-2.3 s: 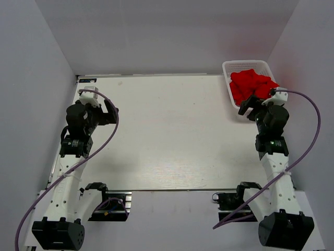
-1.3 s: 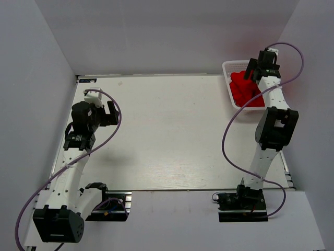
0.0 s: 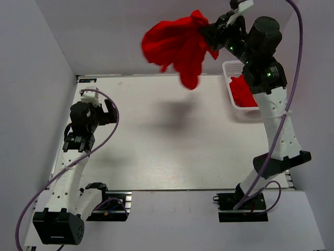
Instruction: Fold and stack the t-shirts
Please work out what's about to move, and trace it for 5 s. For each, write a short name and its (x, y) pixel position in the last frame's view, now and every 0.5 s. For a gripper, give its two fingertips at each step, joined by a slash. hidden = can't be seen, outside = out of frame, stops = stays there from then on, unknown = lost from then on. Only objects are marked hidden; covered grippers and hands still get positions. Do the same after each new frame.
red t-shirt: (179, 44) (154, 133) (157, 135) (157, 135) (158, 133) (158, 133) (158, 133) (159, 131) (159, 131) (160, 132) (160, 116)
robot's left gripper: (98, 111)/(115, 110) (85, 116)/(103, 111) (106, 112)/(122, 113) (110, 123)/(125, 120) (104, 128)/(120, 123) (103, 129)/(119, 123) (106, 140)/(119, 133) (113, 144)/(125, 136) (112, 148)/(123, 141) (114, 146)/(118, 144) (109, 106)/(109, 106)
robot's right gripper: (201, 27)/(201, 27) (175, 103)/(175, 103) (169, 114)/(181, 108) (168, 132)/(180, 126) (167, 159)/(177, 153) (164, 158)/(171, 154) (170, 155)/(170, 155) (175, 144)/(175, 144) (179, 136)/(179, 136) (183, 138)/(183, 138) (194, 107)/(194, 107)

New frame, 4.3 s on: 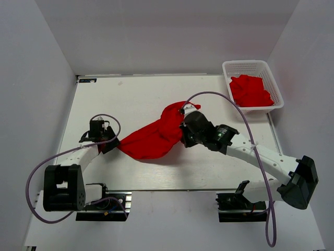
red t-shirt: (159, 133) (161, 130) (156, 85) (155, 80) (166, 91) (177, 107) (157, 110) (148, 135) (146, 140) stops
robot's left gripper: (113, 148)/(120, 143) (115, 134)/(115, 134) (87, 56)/(87, 56) (71, 26)/(71, 26) (87, 24)/(87, 24) (156, 42)/(156, 42) (110, 59)/(110, 59) (97, 119)/(97, 119) (89, 131)/(89, 131) (82, 139)/(82, 139) (84, 141)/(84, 141)
robot's right gripper: (182, 139)/(182, 139) (189, 132)/(189, 132) (218, 61)/(218, 61) (221, 47)/(221, 47) (236, 47)/(236, 47) (209, 86)/(209, 86) (153, 150)/(153, 150) (142, 177)/(143, 166) (142, 105)/(152, 92) (160, 115)/(170, 107) (168, 113)/(178, 107)

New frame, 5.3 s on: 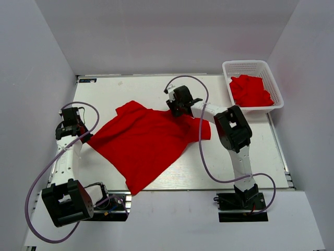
red t-shirt: (146, 140) (152, 142) (158, 146) (158, 146) (158, 146) (158, 145) (161, 145) (165, 149) stops
robot's left gripper: (86, 140)/(86, 140) (92, 136)/(92, 136) (92, 120)/(92, 120) (94, 124)/(94, 124) (94, 124)/(94, 124) (95, 124)/(95, 124) (97, 123)/(97, 123) (100, 123)/(100, 123) stops
robot's right gripper: (172, 114)/(175, 112) (200, 115)/(200, 115) (205, 131)/(215, 130) (179, 104)/(190, 100) (177, 124)/(186, 119) (180, 119)/(183, 117) (204, 120)/(204, 120) (207, 131)/(214, 131) (184, 92)/(196, 90) (179, 115)/(190, 112) (185, 118)/(190, 117)

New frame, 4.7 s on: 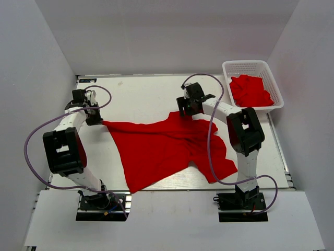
red t-shirt: (165, 149) (165, 149) (166, 123) (173, 76) (176, 67) (178, 95) (166, 158) (167, 154) (163, 135) (162, 129) (162, 129)
robot's left gripper: (102, 123)/(102, 123) (102, 123)/(102, 123) (101, 94)/(101, 94) (83, 38)/(83, 38) (61, 20)/(61, 20) (40, 35)/(40, 35) (96, 96)/(96, 96) (106, 109)/(106, 109) (107, 89)/(107, 89) (109, 87)/(109, 87) (101, 80)/(112, 77)
robot's right gripper: (181, 116)/(191, 113) (188, 116)/(188, 116) (200, 76)/(200, 76) (226, 33)/(226, 33) (269, 20)/(269, 20) (302, 41)/(302, 41) (220, 102)/(220, 102) (202, 108)/(202, 108) (192, 80)/(192, 80) (189, 81)/(191, 80) (189, 76)/(202, 74)

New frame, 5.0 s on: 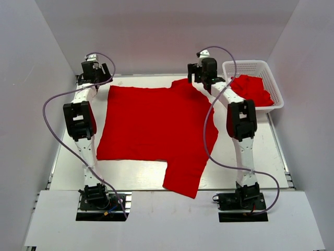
red t-shirt: (162, 129) (162, 129) (162, 129) (162, 129) (162, 129) (162, 129) (163, 128) (169, 124) stops
robot's left gripper: (101, 81)/(112, 77) (112, 97)/(122, 95) (111, 104)/(122, 103) (109, 91)/(120, 90) (108, 88)/(119, 87) (110, 88)/(119, 87) (115, 88)/(117, 87) (117, 87)/(119, 87) (114, 86)/(124, 86) (105, 79)/(117, 79) (96, 112)/(110, 108)
robot's right gripper: (189, 76)/(202, 74) (199, 91)/(210, 90) (201, 96)/(204, 96) (206, 95)/(209, 95) (198, 89)/(208, 88) (198, 94)/(206, 93) (207, 93)/(207, 93) (211, 85)/(211, 85) (201, 84)/(213, 83) (199, 87)/(213, 87) (208, 124)/(223, 125)

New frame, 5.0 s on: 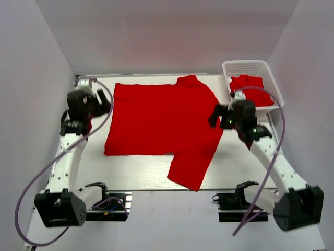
red t-shirt: (169, 124) (169, 124) (169, 124) (169, 124) (169, 124) (169, 124) (168, 122) (167, 110) (166, 107) stops
robot's left gripper: (96, 107)/(110, 104) (98, 149)/(111, 142) (102, 158)/(109, 153) (106, 154)/(106, 154) (106, 153)/(106, 153) (105, 152)/(105, 152) (102, 140)/(102, 140) (104, 119)/(104, 119) (108, 111)/(108, 111) (110, 106)/(110, 106) (112, 105)/(112, 105)
robot's right gripper: (208, 120)/(223, 121) (208, 151)/(222, 155) (204, 160)/(218, 163) (200, 166)/(214, 169) (195, 170)/(206, 172) (198, 170)/(198, 170) (197, 158)/(197, 158) (199, 125)/(199, 125) (204, 108)/(204, 108) (202, 101)/(202, 101) (199, 100)/(199, 100)

